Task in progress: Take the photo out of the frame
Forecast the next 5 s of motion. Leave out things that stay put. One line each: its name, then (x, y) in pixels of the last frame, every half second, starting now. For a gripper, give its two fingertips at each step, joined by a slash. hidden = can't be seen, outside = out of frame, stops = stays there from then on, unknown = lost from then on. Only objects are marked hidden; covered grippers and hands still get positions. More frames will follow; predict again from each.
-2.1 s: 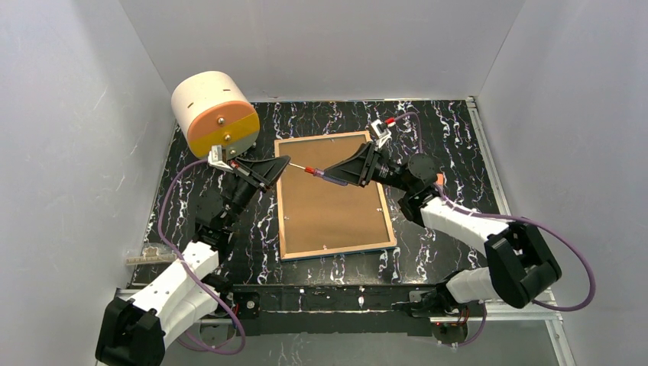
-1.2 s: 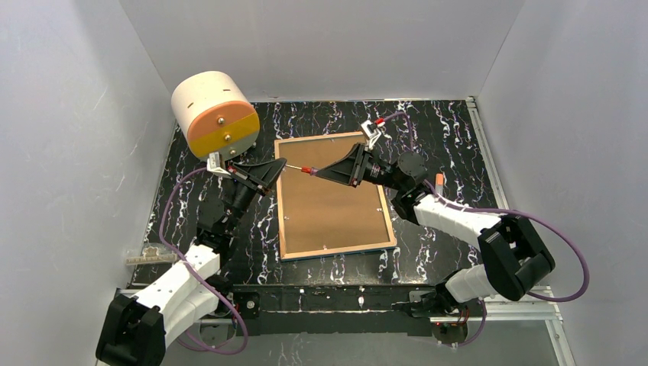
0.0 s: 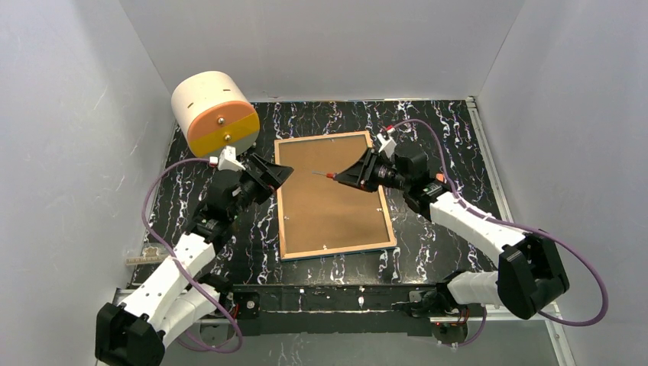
red and blue screwdriver: (336, 177) (324, 195) (309, 209) (306, 213) (303, 214) (301, 214) (300, 212) (302, 207) (316, 214) (334, 224) (341, 234)
robot's left gripper: (279, 181)/(291, 168) (264, 227)/(284, 216) (264, 240)/(282, 231) (271, 237)/(282, 233) (275, 236)/(283, 232) (278, 234)/(283, 232) (279, 234)/(282, 232) (279, 234)/(282, 232) (274, 236)/(287, 231) (278, 232)/(289, 230) (279, 232)/(285, 231)
robot's right gripper: (335, 176)/(339, 179) (327, 200)/(332, 202) (306, 209)/(312, 209) (304, 214)/(310, 214) (301, 217)/(307, 217) (298, 215)/(305, 215) (297, 211)/(304, 211) (299, 207)/(305, 207) (306, 202)/(312, 202) (333, 225)/(340, 224) (341, 234)/(348, 233)

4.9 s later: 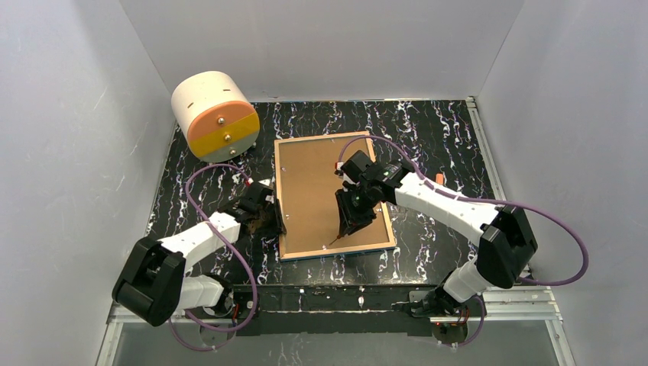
red and blue screwdriver: (341, 234) (340, 236) (339, 237) (333, 238) (332, 236) (333, 232) (334, 228) (349, 214) (376, 202) (388, 201) (389, 200)
robot's right gripper: (341, 234)/(348, 233) (339, 236)/(346, 235) (336, 238)/(343, 237) (331, 238)/(338, 237) (331, 237)/(337, 236) (332, 233)/(339, 232) (331, 228)/(338, 227) (343, 215)/(351, 215) (382, 194)/(389, 196) (384, 202)/(391, 204) (386, 199)/(393, 200)

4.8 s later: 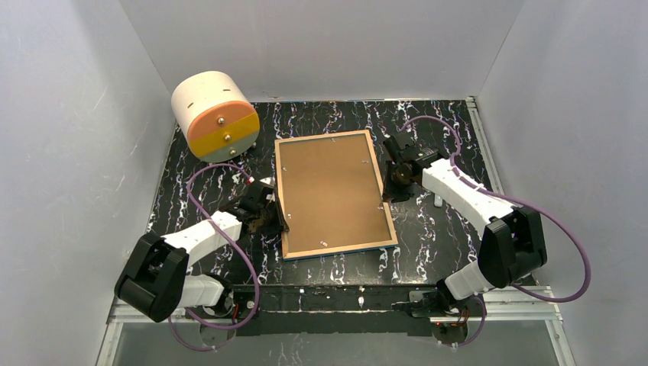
wooden picture frame: (331, 193) (331, 193) (331, 193) (331, 193) (333, 195) (337, 202) (338, 204) (338, 205) (336, 206) stops
red and blue screwdriver: (389, 198) (390, 203) (390, 201) (389, 190) (379, 167) (363, 156) (337, 158) (318, 167) (308, 175) stops
robot's left gripper: (284, 230)/(288, 229) (284, 230)/(288, 229) (284, 230)/(288, 229) (284, 230)/(288, 229) (286, 233)/(289, 232) (291, 244)/(294, 243) (291, 245)/(295, 244) (283, 247)/(294, 244) (289, 247)/(291, 246) stops
robot's right gripper: (385, 199)/(393, 200) (387, 203)/(395, 204) (386, 209)/(394, 210) (387, 197)/(394, 197) (374, 167)/(381, 168) (360, 158)/(367, 159) (338, 157)/(344, 158) (309, 174)/(315, 174) (308, 175)/(314, 175) (304, 178)/(310, 178) (304, 179)/(310, 179)

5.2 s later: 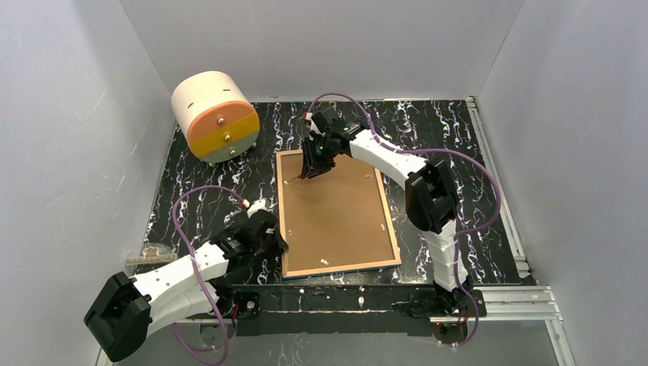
red and blue screwdriver: (304, 175) (303, 178) (301, 179) (299, 178) (298, 175) (302, 170) (314, 163) (342, 161) (362, 157) (356, 153) (354, 154)
robot's left gripper: (284, 248)/(286, 247) (283, 248)/(286, 247) (283, 248)/(286, 247) (283, 248)/(286, 247) (283, 248)/(286, 247) (279, 248)/(285, 246) (278, 223)/(297, 221) (265, 212)/(287, 208) (271, 211)/(290, 207) (280, 209)/(285, 208) (281, 209)/(283, 209)
robot's right gripper: (303, 177)/(309, 176) (301, 180)/(307, 179) (298, 182)/(304, 182) (297, 179)/(304, 179) (297, 179)/(303, 179) (293, 173)/(299, 173) (308, 166)/(314, 166) (342, 164)/(348, 165) (357, 155)/(363, 158) (353, 154)/(359, 156) (352, 155)/(358, 157)

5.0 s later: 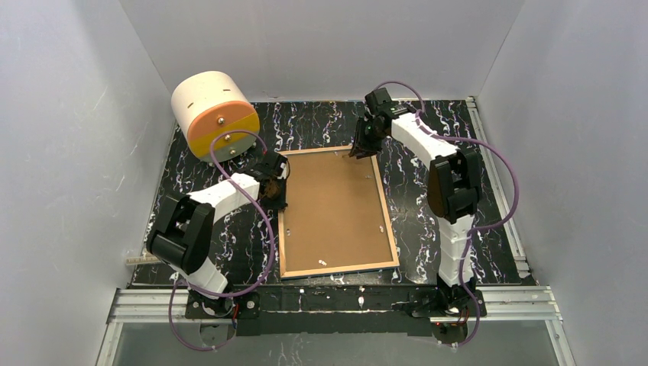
red and blue screwdriver: (354, 154) (353, 152) (349, 151) (349, 152) (349, 152) (348, 152) (347, 151) (347, 150) (346, 149) (342, 147) (336, 145)
robot's right gripper: (352, 155)/(358, 156) (350, 152)/(356, 154) (346, 152)/(352, 153) (345, 153)/(351, 154) (345, 154)/(351, 155) (344, 154)/(350, 155) (343, 153)/(349, 155) (344, 153)/(350, 153) (343, 153)/(349, 152) (342, 151)/(348, 150) (332, 149)/(337, 147)

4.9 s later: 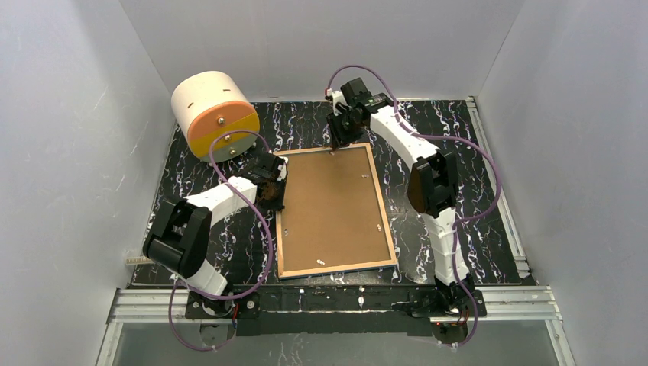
robot's right gripper: (334, 148)/(341, 146) (339, 145)/(344, 144) (348, 147)/(353, 146) (348, 149)/(353, 148) (345, 150)/(350, 149) (344, 150)/(349, 149) (344, 151)/(349, 150) (344, 150)/(349, 149) (344, 144)/(349, 143) (344, 147)/(350, 147) (343, 149)/(348, 149)

